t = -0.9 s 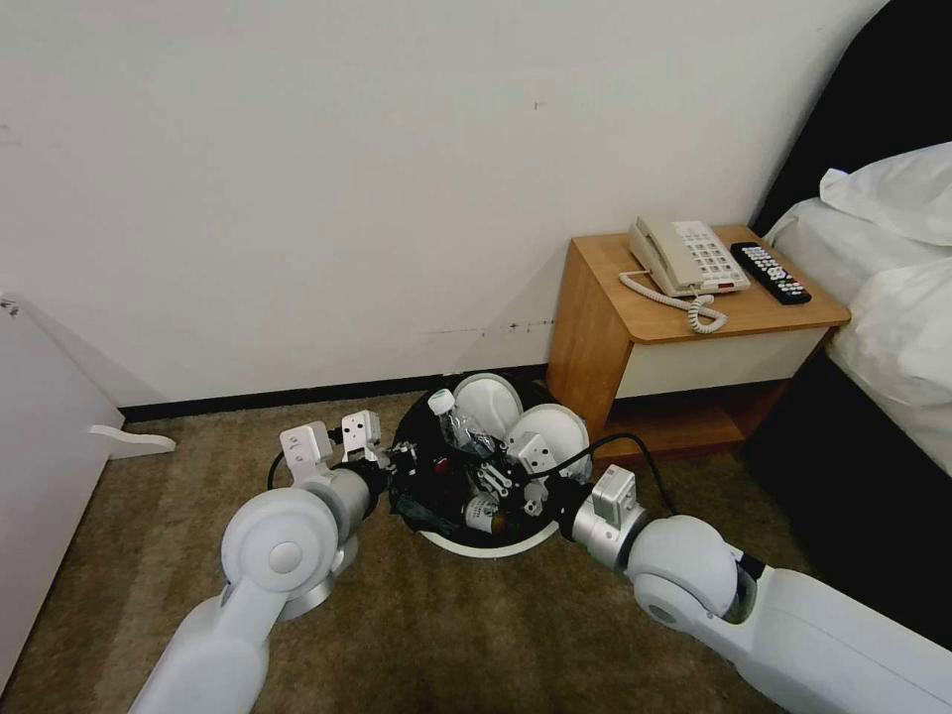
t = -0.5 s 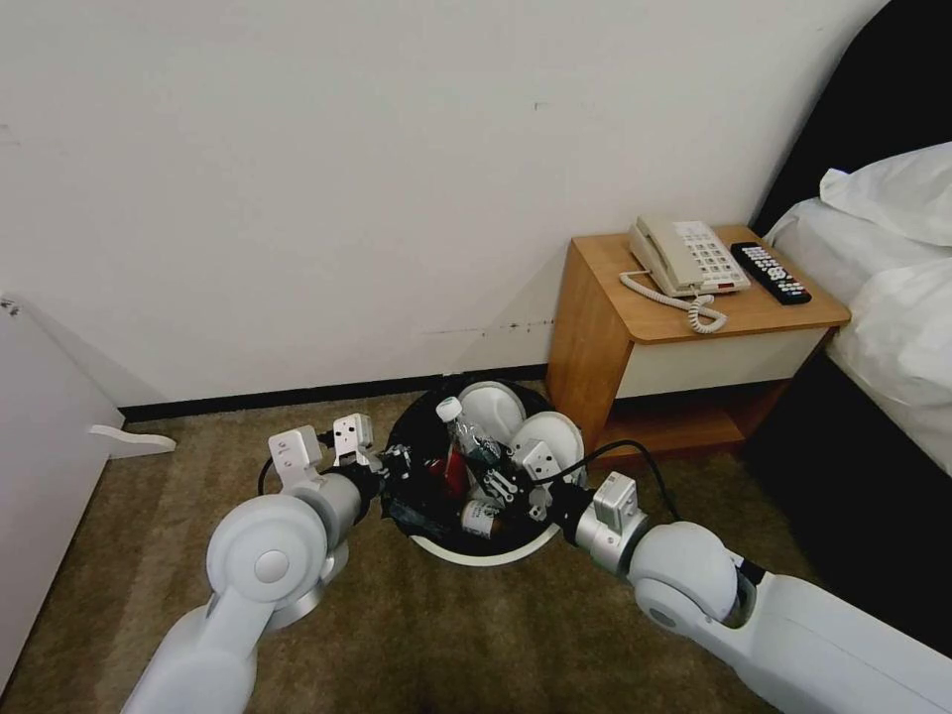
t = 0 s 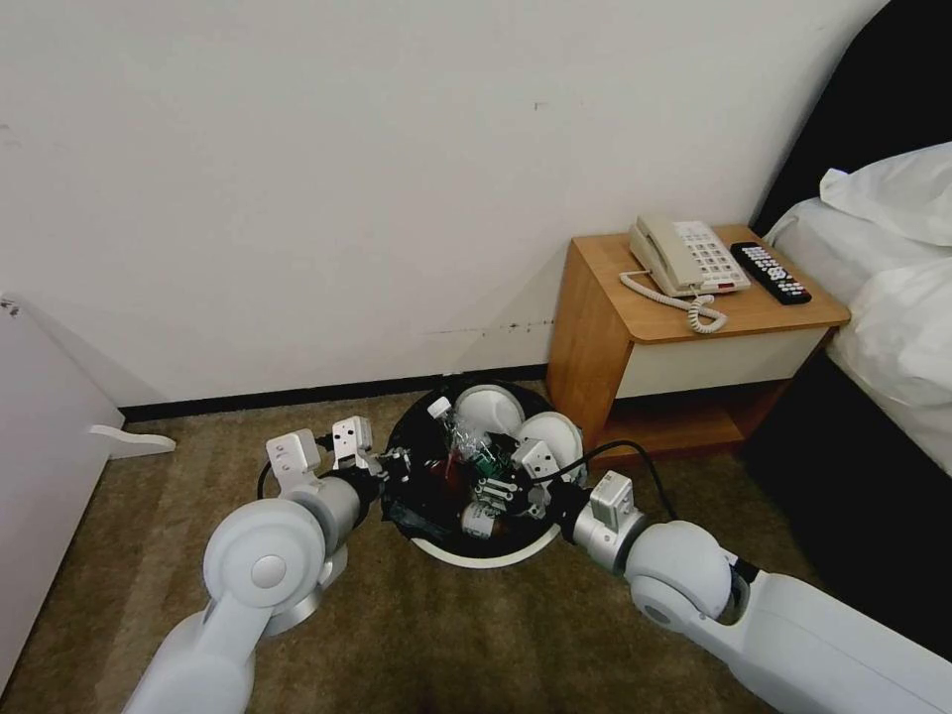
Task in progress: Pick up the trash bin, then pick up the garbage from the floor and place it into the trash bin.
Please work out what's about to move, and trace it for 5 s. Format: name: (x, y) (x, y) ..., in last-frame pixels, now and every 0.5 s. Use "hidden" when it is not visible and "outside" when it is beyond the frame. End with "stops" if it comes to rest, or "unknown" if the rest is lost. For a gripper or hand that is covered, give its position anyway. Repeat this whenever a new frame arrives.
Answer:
white trash bin with black liner: (480, 476) (482, 475) (477, 476) (472, 478) (463, 482) (450, 488) (438, 496) (433, 504) stops
clear plastic bottle with green label: (470, 445) (464, 452) (460, 457) (456, 463) (450, 470) (439, 482) (430, 494) (422, 510) (417, 519) stops
white slipper: (489, 425) (491, 424) (482, 426) (474, 429) (463, 433) (451, 442) (439, 451) (433, 458) stops
white slipper: (537, 458) (538, 455) (532, 457) (526, 460) (516, 465) (499, 473) (485, 482) (480, 491) stops
brown bottle with white label: (479, 522) (480, 522) (474, 523) (468, 524) (458, 527) (443, 533) (430, 539) (424, 550) stops
robot's left gripper: (404, 451) (404, 453) (398, 454) (395, 458) (394, 461) (380, 465) (358, 482) (355, 484) stops
robot's right gripper: (483, 455) (483, 455) (477, 452) (472, 449) (470, 448) (482, 442) (510, 423) (567, 368) (662, 352) (729, 381) (781, 414)

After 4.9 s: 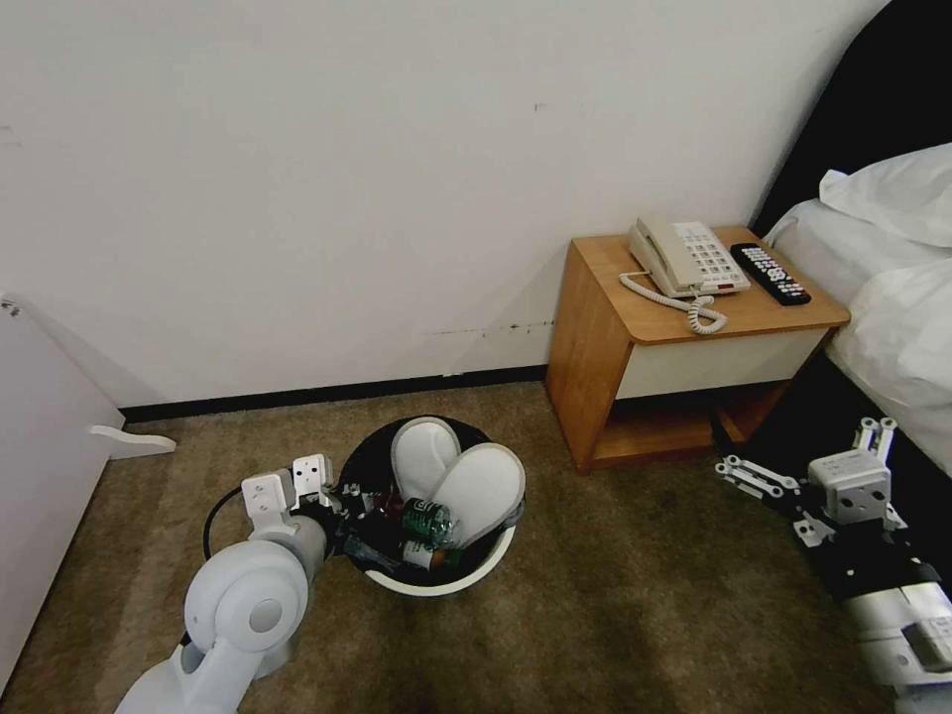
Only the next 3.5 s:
robot's right gripper: (774, 410) (794, 416) (780, 423) stops

